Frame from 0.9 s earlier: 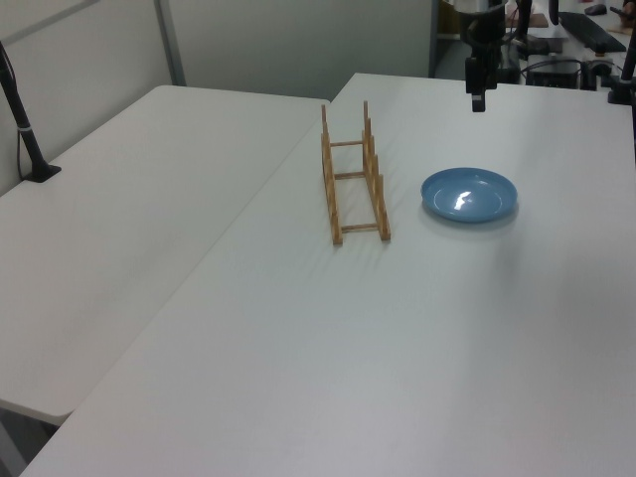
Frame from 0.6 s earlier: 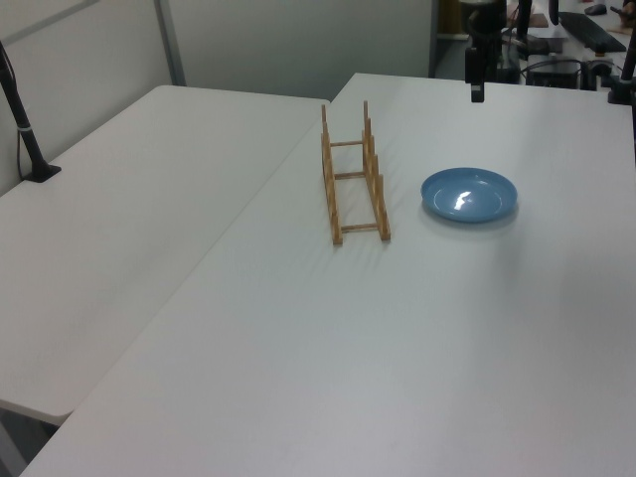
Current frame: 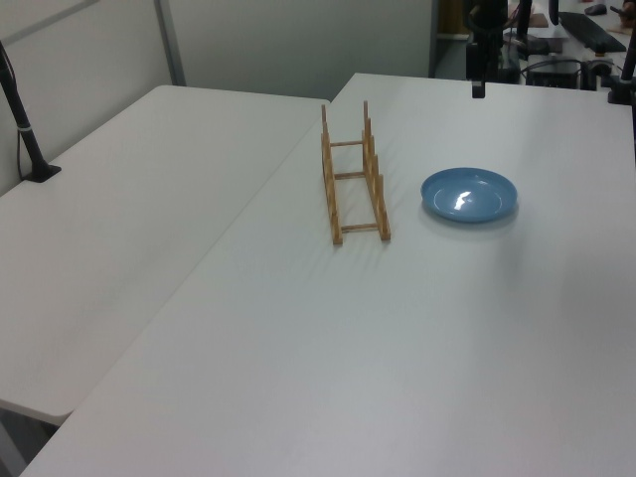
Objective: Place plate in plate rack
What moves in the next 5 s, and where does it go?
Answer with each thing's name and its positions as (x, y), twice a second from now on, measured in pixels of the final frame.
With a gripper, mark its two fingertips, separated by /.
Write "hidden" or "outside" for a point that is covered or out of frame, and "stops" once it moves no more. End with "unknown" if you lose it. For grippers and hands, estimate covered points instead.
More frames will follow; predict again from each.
blue plate: (469, 195) (469, 195) (469, 195) (469, 195) (469, 195) (468, 197) (455, 198) (458, 129) (423, 86) (377, 76) (348, 89)
gripper: (492, 77)/(479, 97) (490, 81)/(480, 101) (495, 90)/(486, 104) (491, 131)/(485, 142) (479, 158)/(474, 169) (466, 174)/(465, 180) (461, 174)/(461, 176) (467, 105)/(467, 106) (439, 42)/(438, 43) (396, 27)/(395, 29) (372, 46)/(371, 48)

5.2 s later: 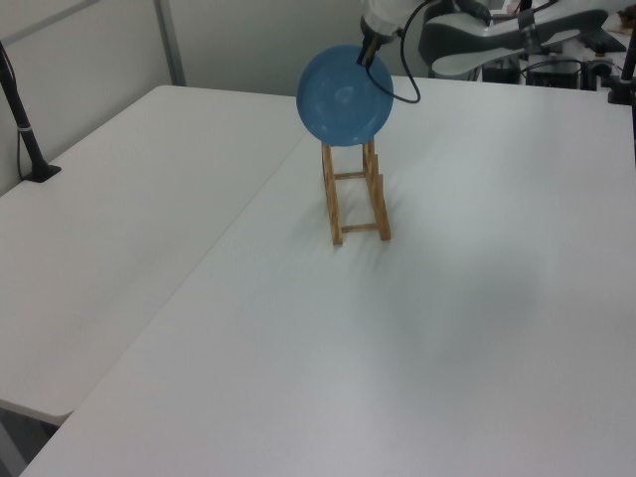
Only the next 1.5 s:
blue plate: (345, 95) (344, 125) (351, 141) (355, 143)
gripper: (368, 52)/(367, 54) (361, 78)/(360, 80) (365, 93)/(363, 103) (374, 87)/(359, 124)

